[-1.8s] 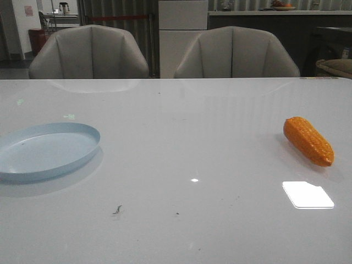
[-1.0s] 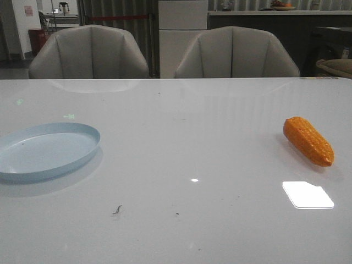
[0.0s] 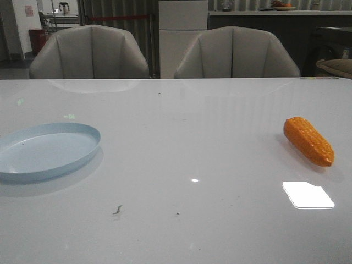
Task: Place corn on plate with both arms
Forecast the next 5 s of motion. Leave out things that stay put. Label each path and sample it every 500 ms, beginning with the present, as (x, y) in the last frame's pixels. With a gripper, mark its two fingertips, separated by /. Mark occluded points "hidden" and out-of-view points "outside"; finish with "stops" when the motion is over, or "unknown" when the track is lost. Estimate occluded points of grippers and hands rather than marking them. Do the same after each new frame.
light blue plate: (43, 152) (43, 152) (43, 152) (43, 152) (52, 134) (73, 93) (95, 51) (172, 78) (177, 153) stops
robot's left gripper: outside outside outside outside/(3, 111) outside/(7, 154) outside/(2, 141) (46, 45)/(52, 43) (123, 74)/(129, 72) (127, 143)/(136, 142) (133, 79)/(151, 76) outside

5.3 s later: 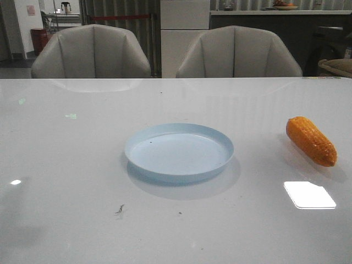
orange corn cob: (309, 141) (309, 141) (309, 141) (309, 141) (293, 118) (233, 80) (180, 98) (177, 140) stops
robot's right gripper: outside (348, 41)/outside (297, 70)/(332, 73) (290, 133)/(325, 135) (287, 126)/(311, 126) (207, 65)/(229, 64) (158, 102)/(181, 100) (159, 145)/(182, 141) (148, 92)/(178, 91) outside outside

